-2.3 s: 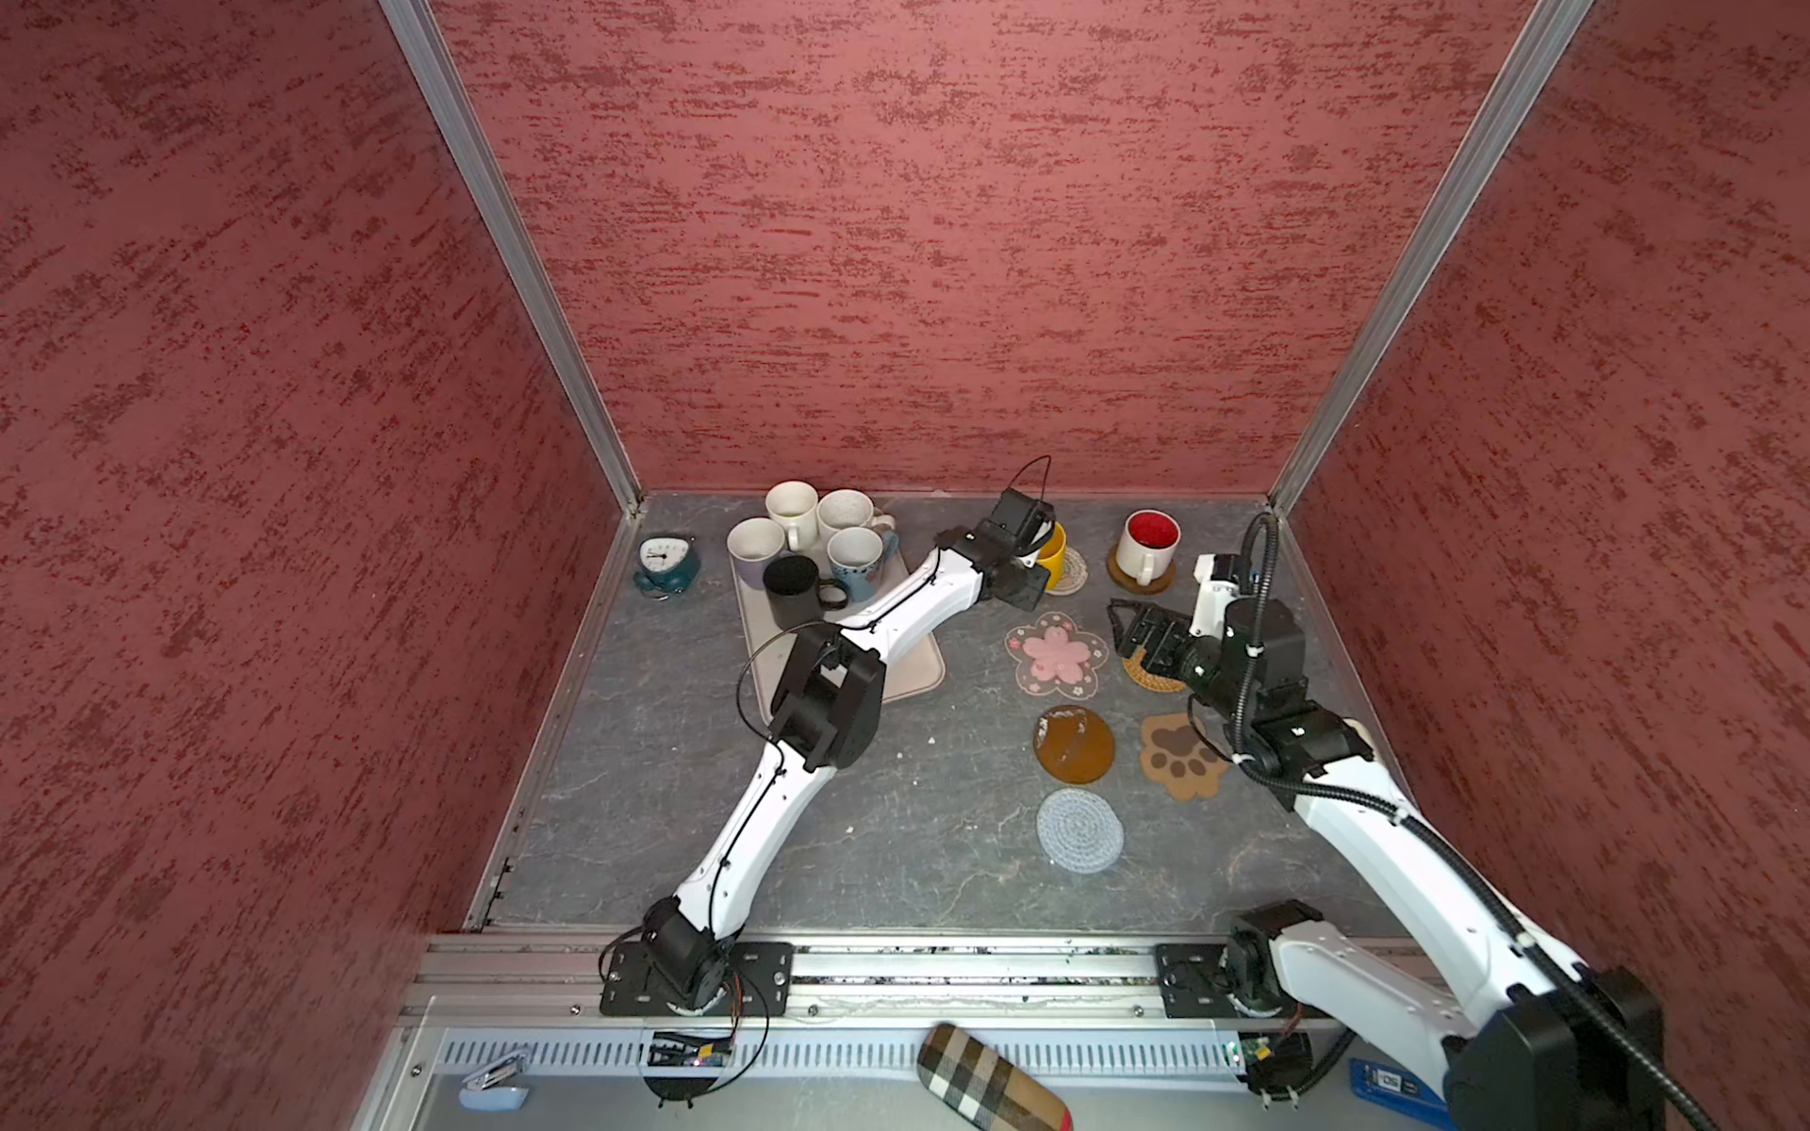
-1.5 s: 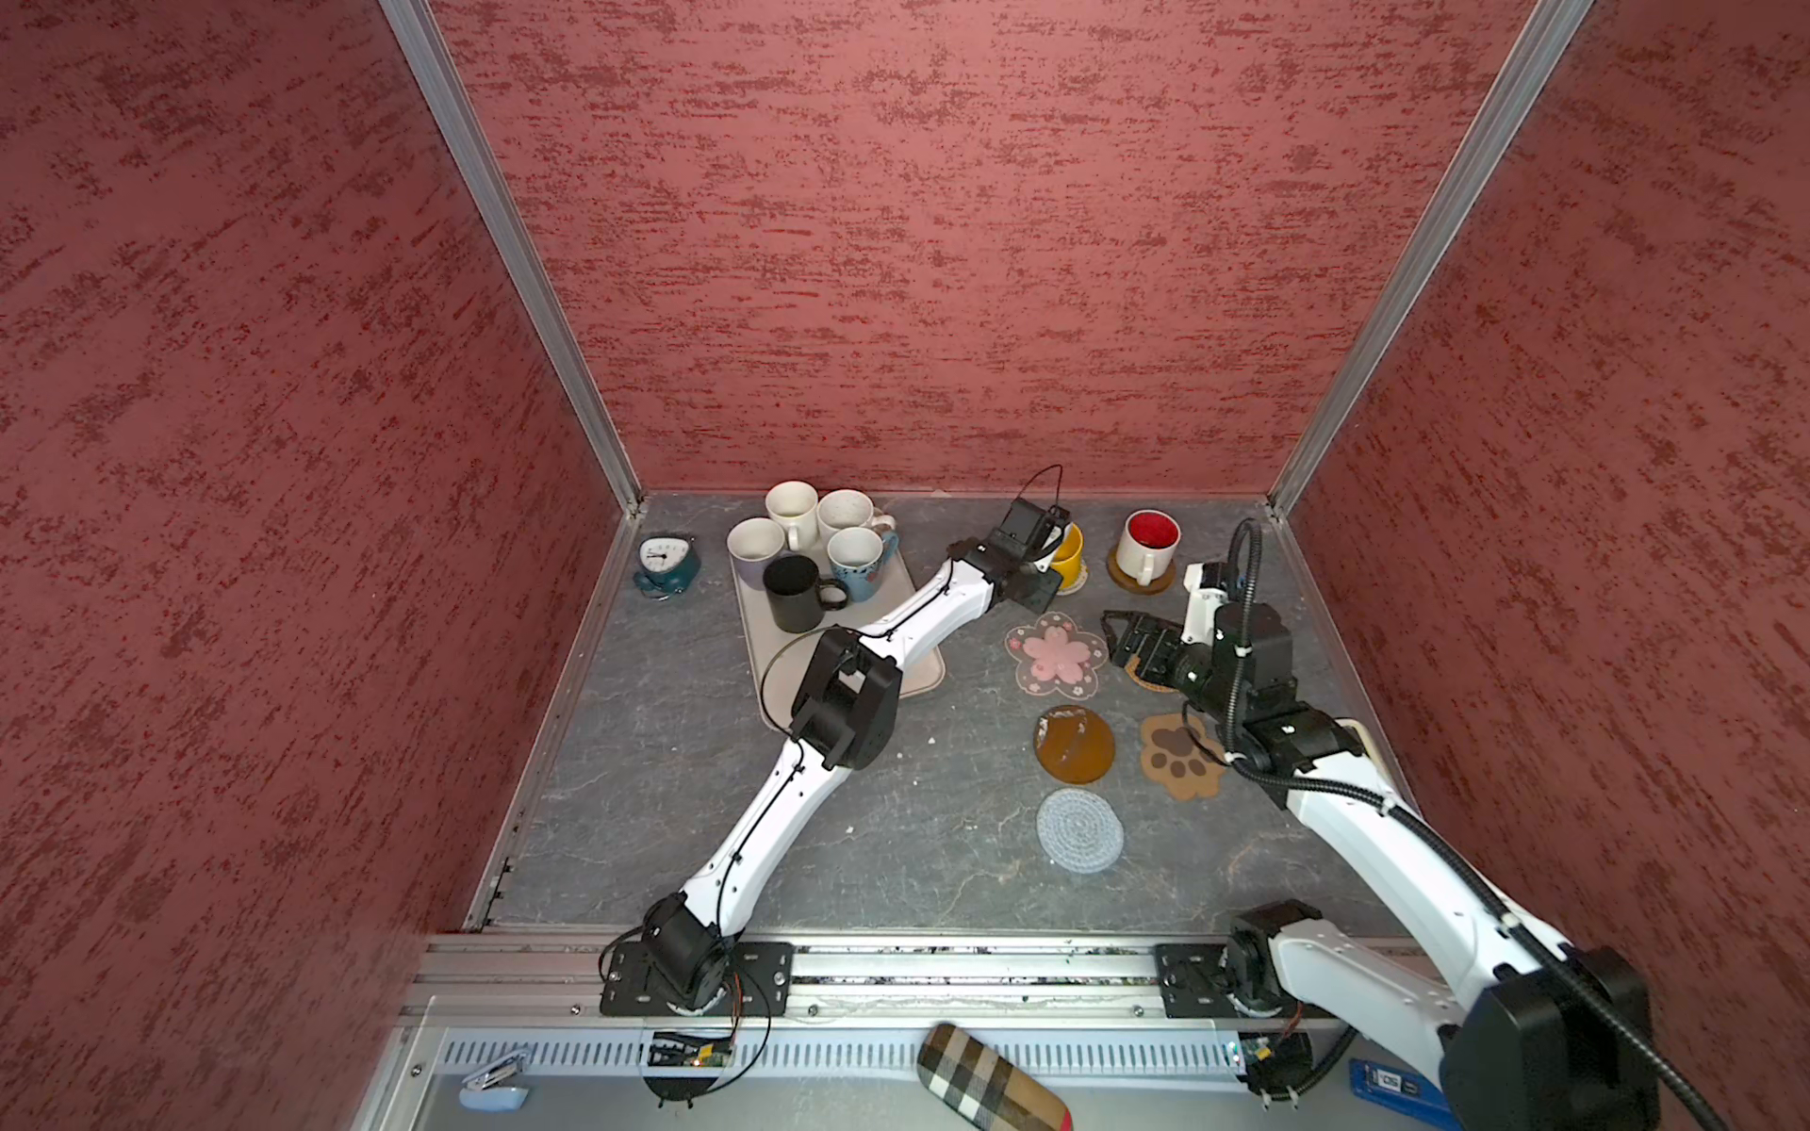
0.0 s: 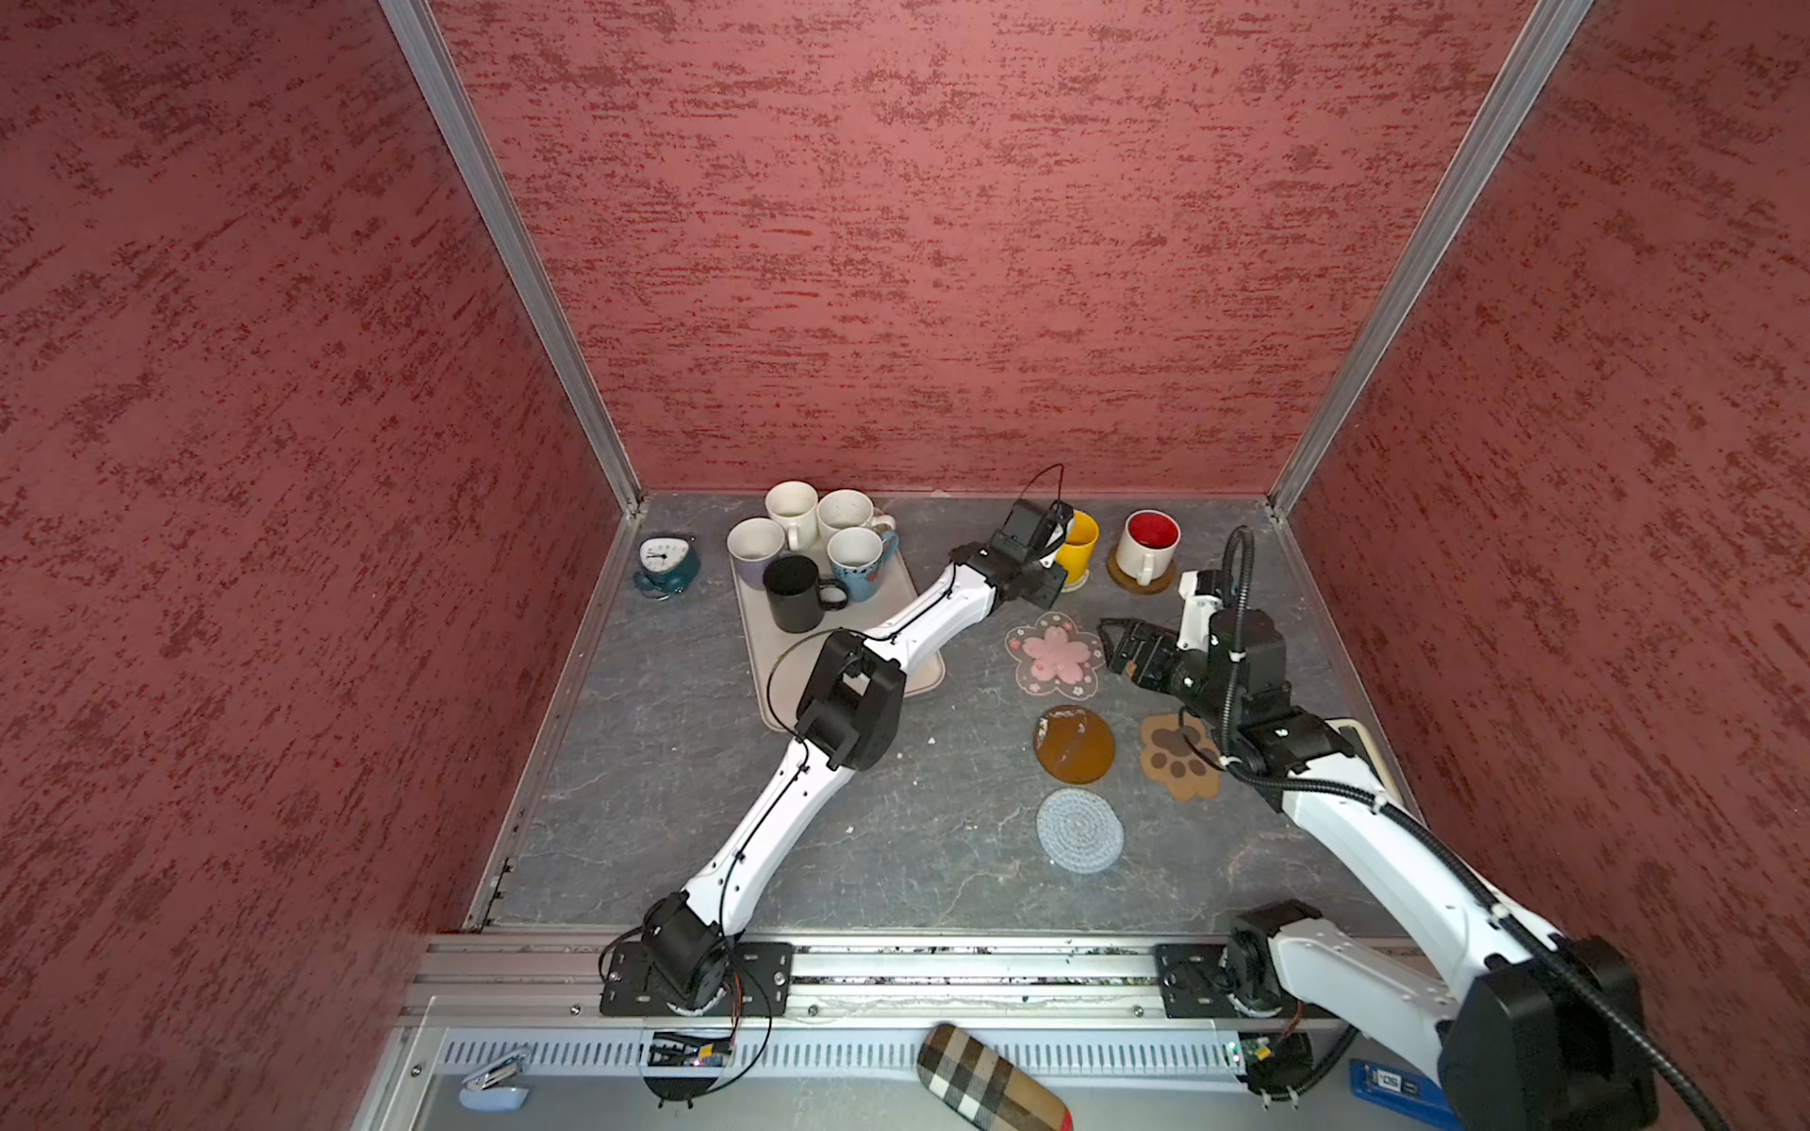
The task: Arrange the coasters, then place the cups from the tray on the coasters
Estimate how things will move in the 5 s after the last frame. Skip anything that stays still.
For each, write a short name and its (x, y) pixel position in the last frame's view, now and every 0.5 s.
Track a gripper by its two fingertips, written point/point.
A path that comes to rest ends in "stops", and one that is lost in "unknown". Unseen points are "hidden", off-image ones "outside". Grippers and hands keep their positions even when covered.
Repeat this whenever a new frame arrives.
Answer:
robot's left gripper: (1044, 570)/(1058, 578) (1031, 559)/(1070, 581) (1000, 531)/(1053, 559) (862, 562)/(930, 567) (779, 659)/(851, 642) (758, 720)/(828, 697) (761, 719)/(829, 696) (761, 719)/(829, 696) (761, 720)/(829, 696) (774, 723)/(809, 706) (746, 713)/(777, 691)
robot's right gripper: (1098, 625)/(1153, 640) (1098, 625)/(1153, 640) (1106, 606)/(1163, 621) (1052, 575)/(1111, 582) (972, 550)/(1027, 548) (895, 519)/(951, 515) (891, 526)/(945, 526) (894, 526)/(943, 528) (898, 531)/(943, 532) (902, 528)/(950, 527) (932, 571)/(963, 568)

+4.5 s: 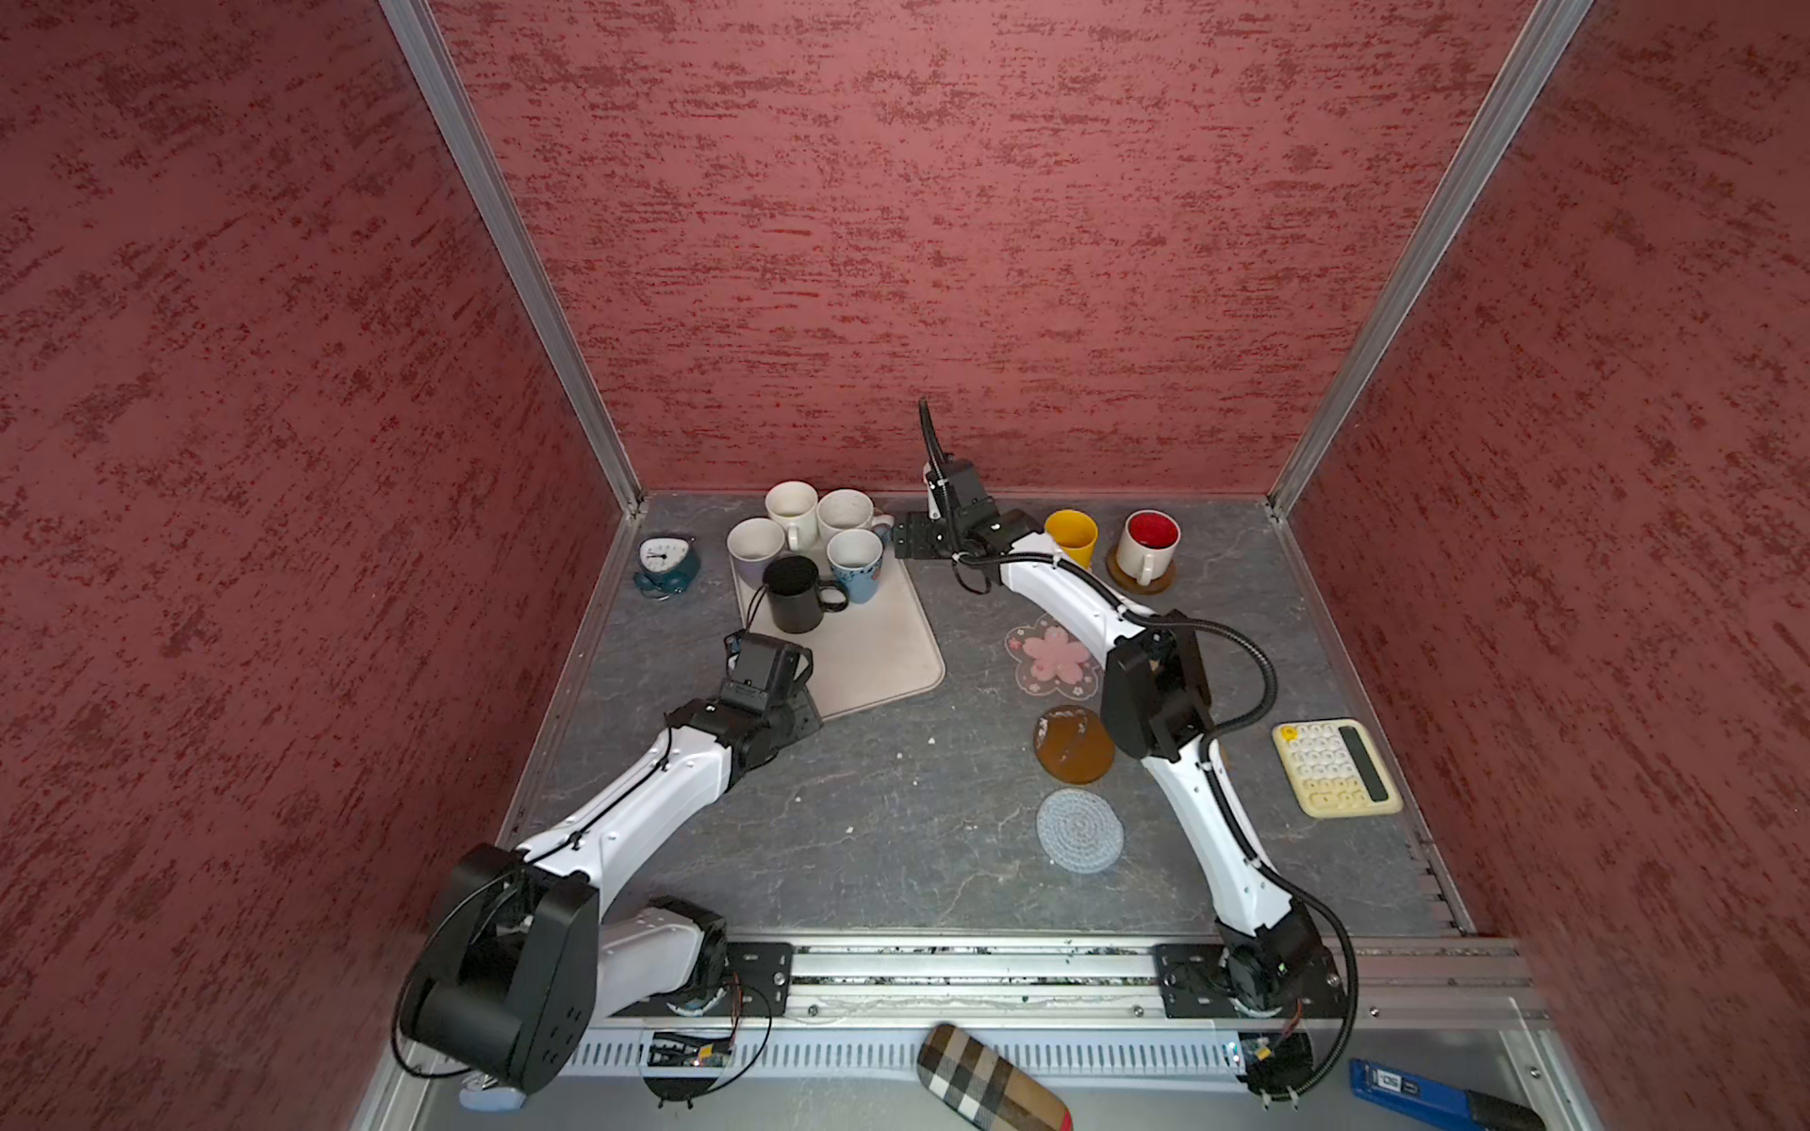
beige tray: (837, 628) (837, 628) (837, 628) (837, 628) (839, 630) (844, 635) (849, 640) (851, 647) (851, 657) stops
black mug: (797, 591) (797, 591) (797, 591) (797, 591) (799, 593) (803, 598) (807, 603) (810, 612) (813, 624) stops
pale lavender mug: (755, 551) (755, 551) (755, 551) (755, 551) (757, 553) (761, 557) (765, 561) (771, 568) (778, 576) stops
plain white mug: (792, 515) (792, 515) (792, 515) (792, 515) (793, 516) (797, 520) (801, 524) (809, 532) (818, 541) stops
wide speckled white mug: (849, 523) (849, 523) (849, 523) (849, 523) (850, 525) (854, 529) (858, 533) (865, 542) (875, 555) stops
light blue mug: (854, 563) (854, 563) (854, 563) (854, 563) (856, 565) (861, 570) (866, 575) (871, 585) (876, 599) stops
robot's left gripper: (774, 723)/(809, 706) (746, 713)/(777, 691) (750, 712)/(767, 699) (756, 709)/(765, 703) (761, 706)/(765, 703) (762, 707)/(766, 705) (773, 714)/(775, 712) (776, 743)/(779, 741) (771, 752)/(774, 750) (736, 752)/(760, 732) (711, 729)/(770, 684)
robot's right gripper: (902, 528)/(950, 527) (932, 571)/(963, 568) (924, 621)/(951, 617) (920, 642)/(942, 639) (922, 650)/(937, 647) (932, 649)/(935, 649) (941, 652)/(943, 652) (955, 688)/(957, 687) (956, 708)/(958, 708) (933, 730)/(949, 728) (919, 721)/(965, 710)

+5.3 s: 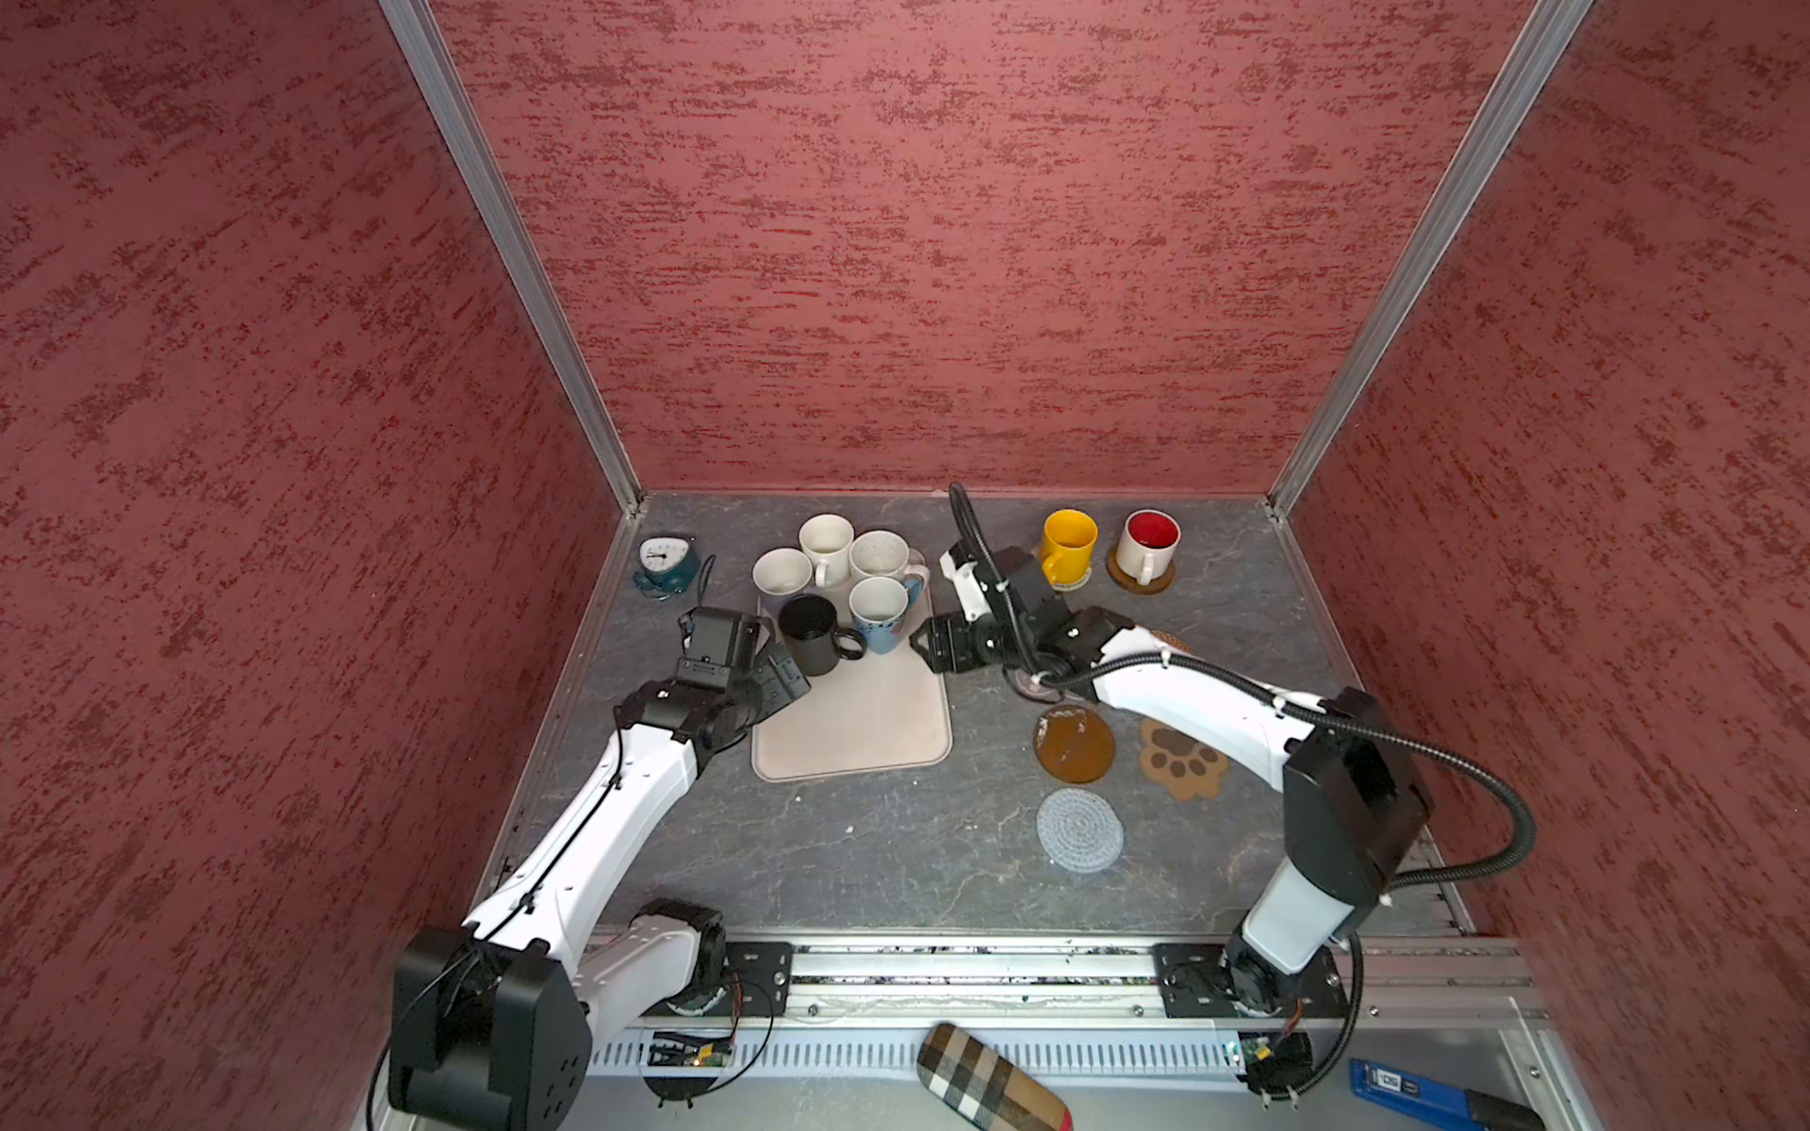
robot's left gripper: (731, 711)/(794, 672) (742, 710)/(808, 675) (746, 707)/(812, 675) (745, 706)/(812, 675) (747, 706)/(813, 675) (760, 705)/(819, 680) (775, 704)/(827, 684) (815, 681)/(862, 669) (856, 656)/(899, 647) (875, 643)/(913, 636) (879, 646)/(904, 643)
robot's right gripper: (916, 639)/(959, 628) (921, 578)/(973, 572) (915, 572)/(967, 566) (916, 576)/(965, 570) (928, 597)/(973, 590) (928, 615)/(974, 608) (910, 633)/(954, 625) (913, 632)/(962, 623) (995, 628)/(1048, 626) (1037, 655)/(1093, 656) (1043, 668)/(1098, 668)

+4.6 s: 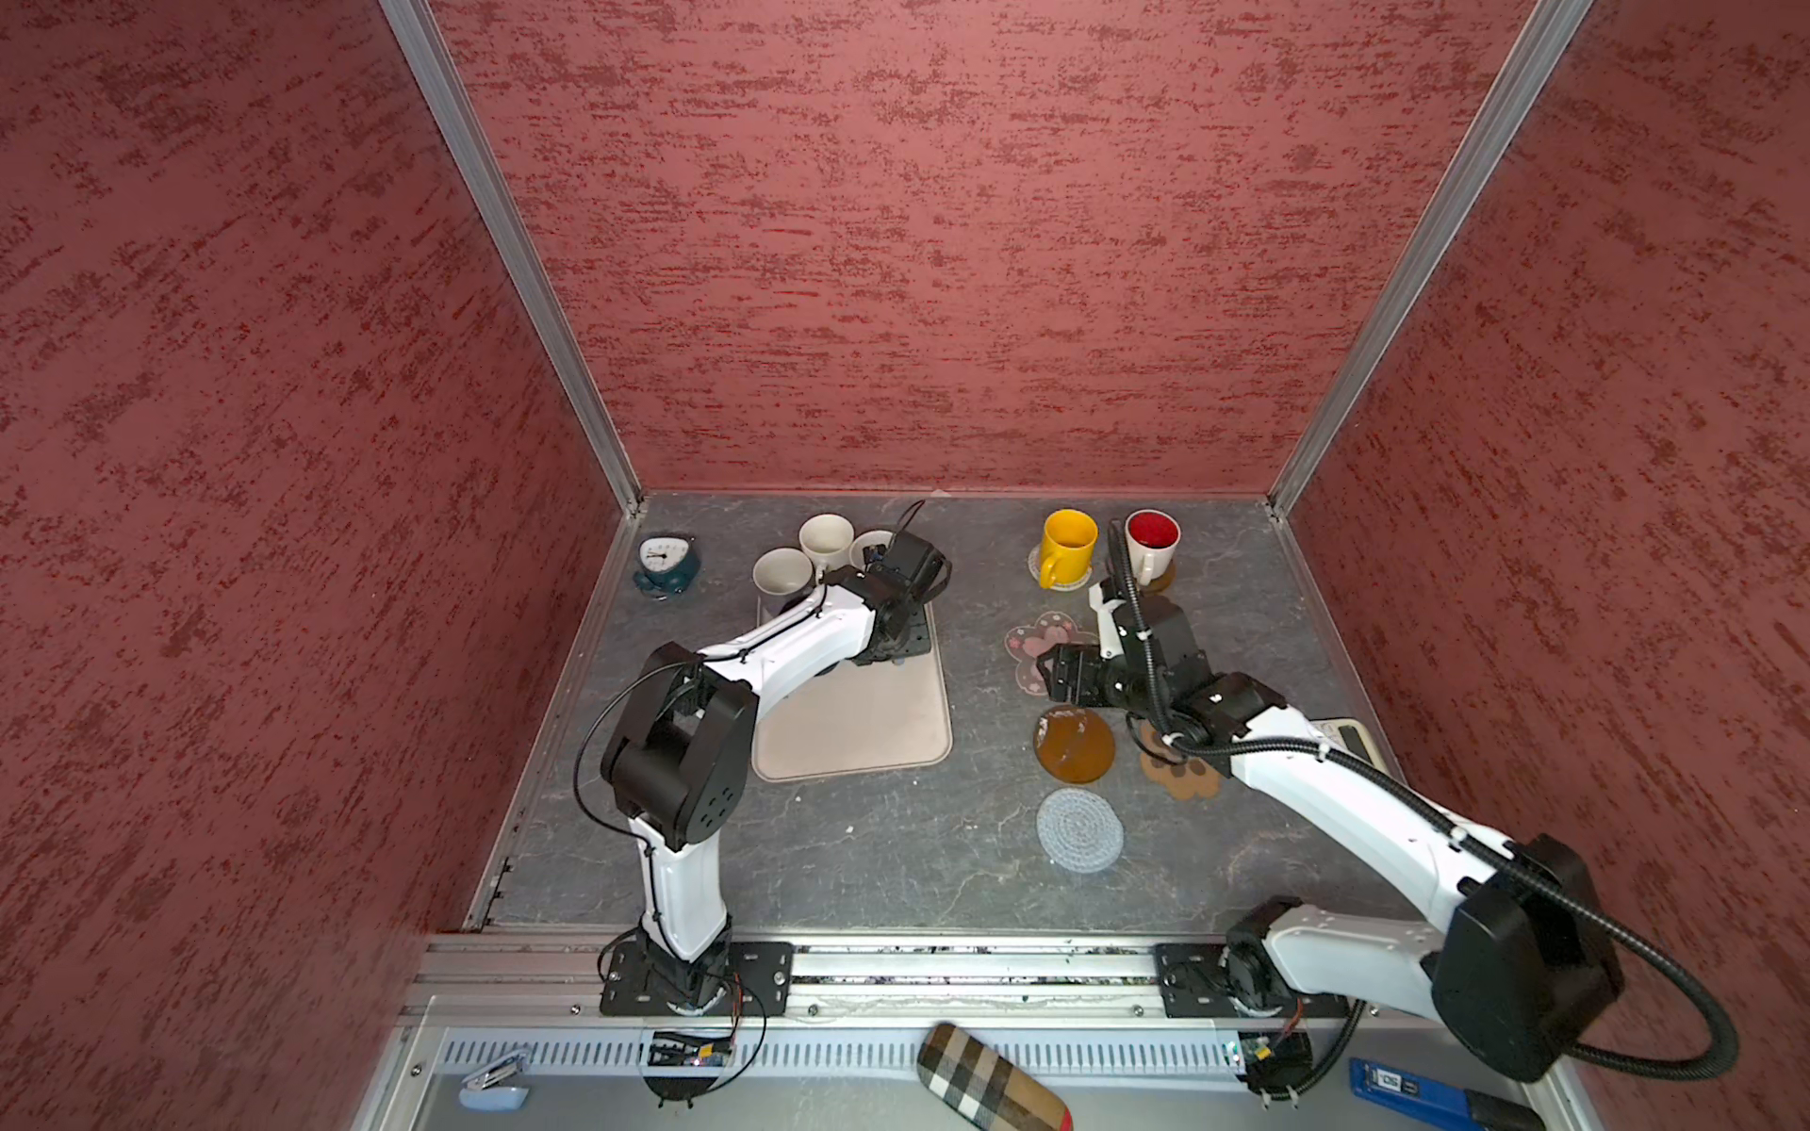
light blue mug: hidden hidden hidden hidden hidden hidden (1127, 604) (1148, 622) (1157, 629) stops
robot's left gripper: (875, 645)/(912, 638) (883, 646)/(904, 643) (890, 645)/(900, 644) (891, 644)/(900, 644) (948, 620)/(958, 622) (1044, 624)/(1053, 629) (1102, 627)/(1110, 633) (1125, 644)/(1133, 650) (1136, 641)/(1144, 647) stops
robot's right gripper: (1040, 661)/(1096, 663) (1043, 666)/(1099, 667) (1048, 663)/(1104, 664) (1052, 660)/(1108, 662) (1091, 627)/(1149, 642) (1149, 601)/(1201, 628) (1155, 589)/(1203, 618) stops

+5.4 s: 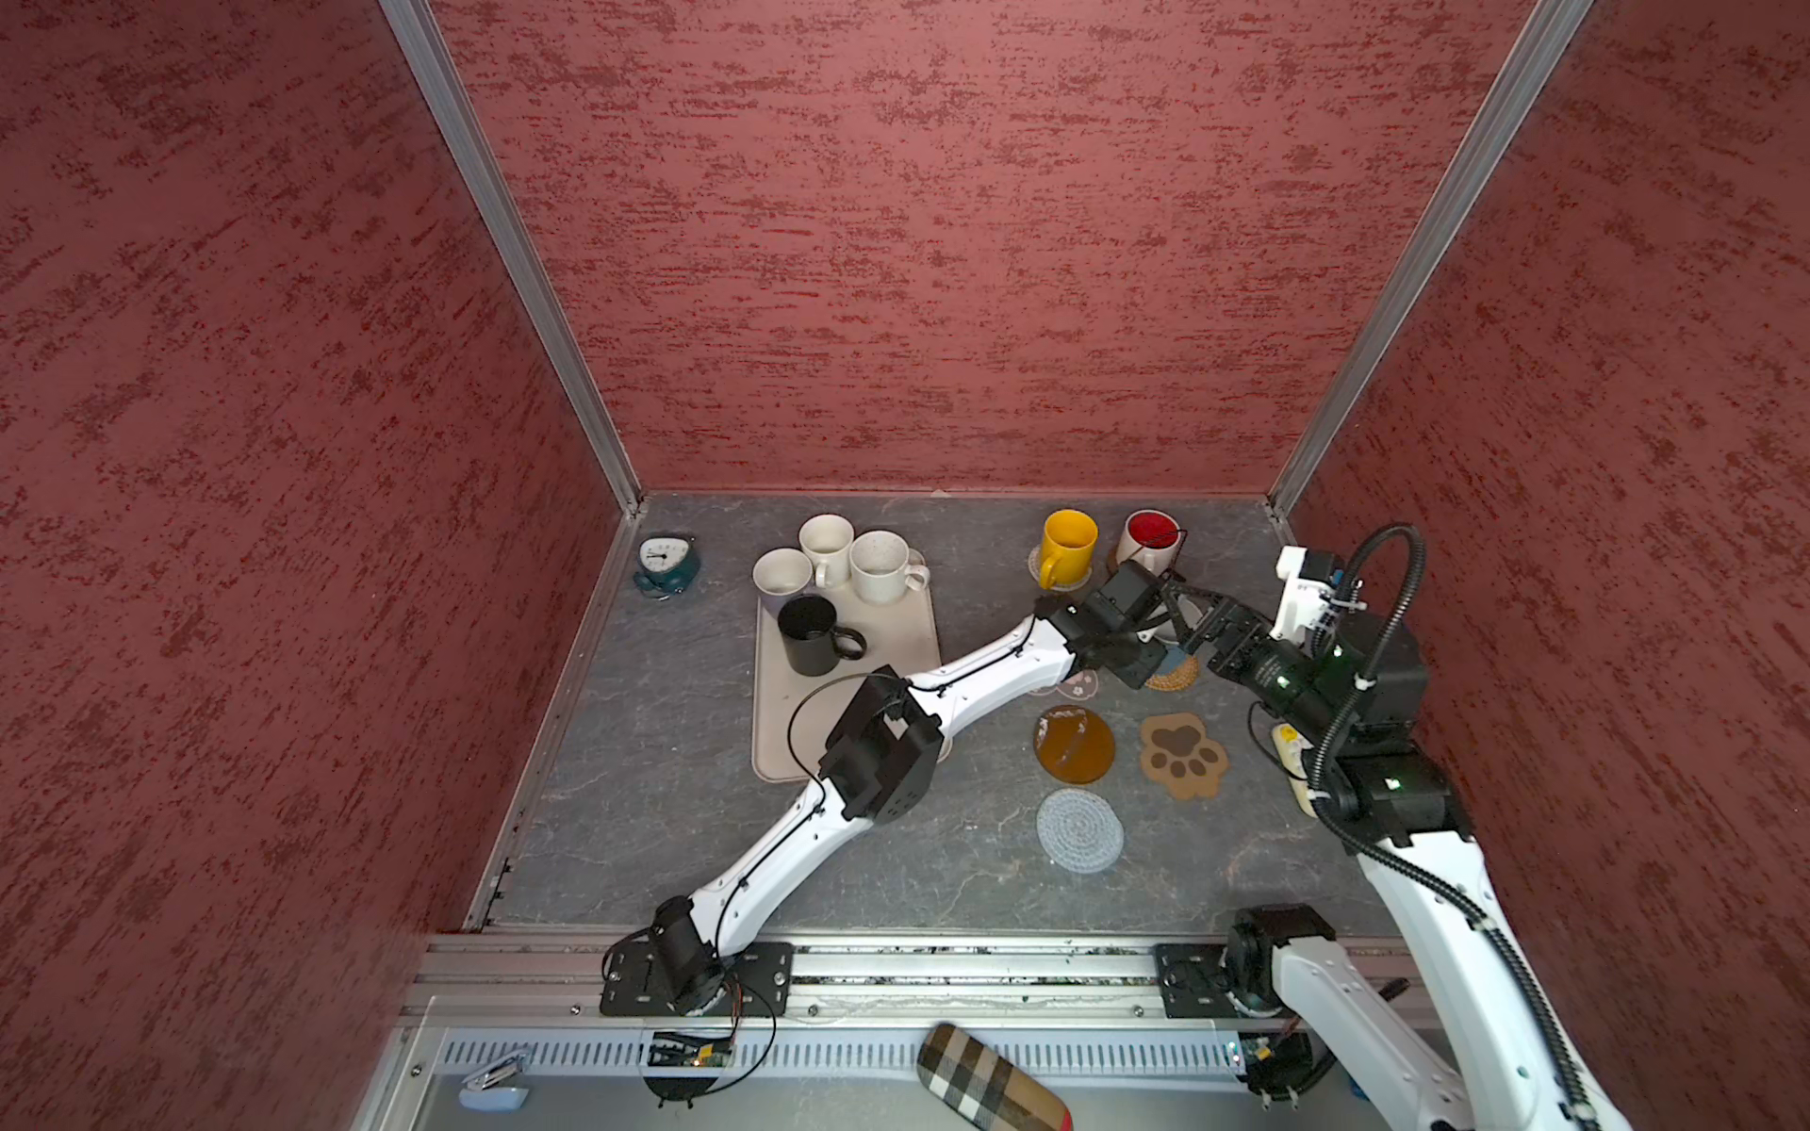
robot's left gripper: (1144, 648)/(1153, 655) (1146, 633)/(1169, 653) (1136, 623)/(1175, 655) (1097, 610)/(1149, 647) (1031, 570)/(1097, 599) (869, 617)/(941, 617) (800, 666)/(872, 655) (776, 686)/(848, 669) stops
robot's right gripper: (1164, 587)/(1208, 608) (1164, 589)/(1207, 610) (1164, 589)/(1207, 610) (1161, 584)/(1206, 605) (1137, 551)/(1188, 566) (1007, 584)/(1059, 576) (940, 575)/(980, 556) (921, 585)/(953, 566) (909, 589)/(934, 568) (896, 596)/(915, 579) (901, 592)/(909, 585)

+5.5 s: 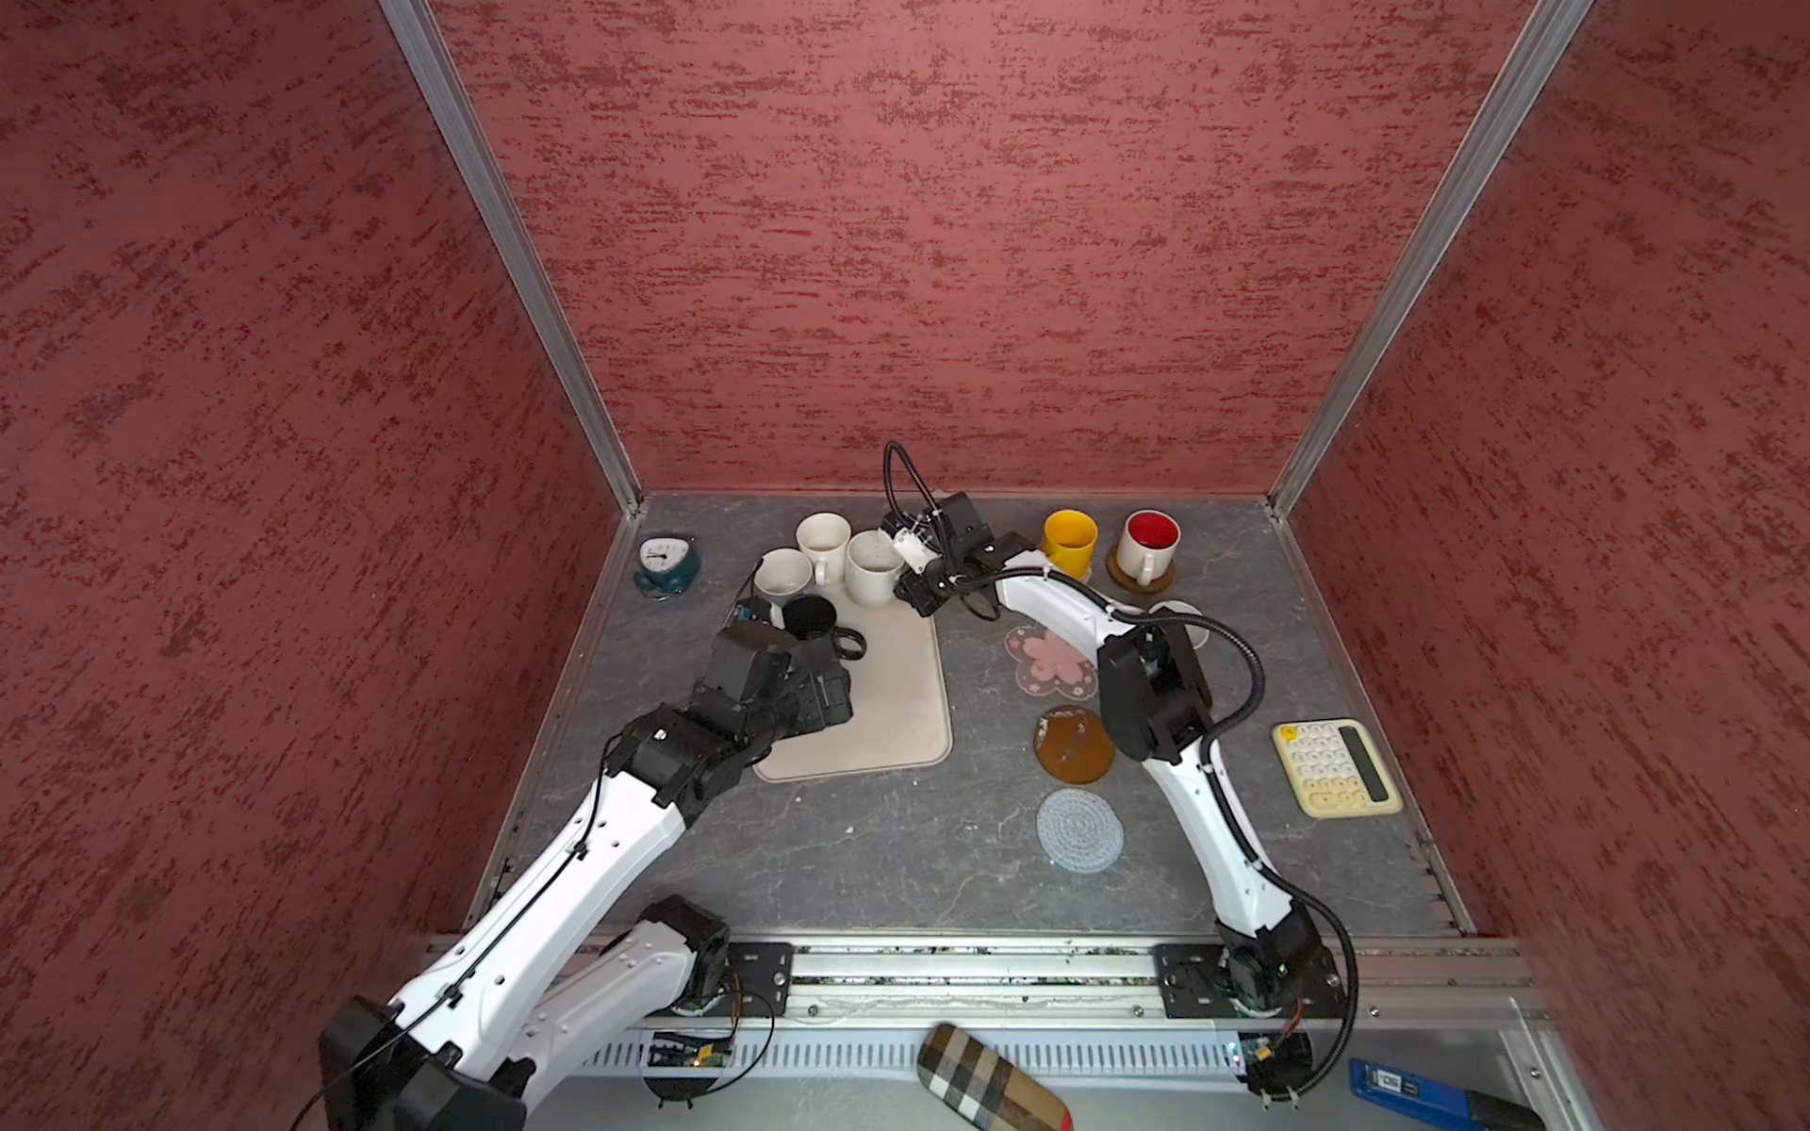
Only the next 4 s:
wide speckled white mug: (877, 565) (882, 578) (921, 574) (983, 596) (1043, 627) stops
robot's left gripper: (776, 694)/(847, 678) (775, 698)/(849, 684) (778, 694)/(853, 682) (797, 685)/(873, 677) (813, 679)/(887, 671) stops
robot's right gripper: (898, 591)/(905, 585) (904, 602)/(911, 596) (935, 599)/(944, 594) (1000, 628)/(1010, 623) (1064, 669)/(1076, 667) stops

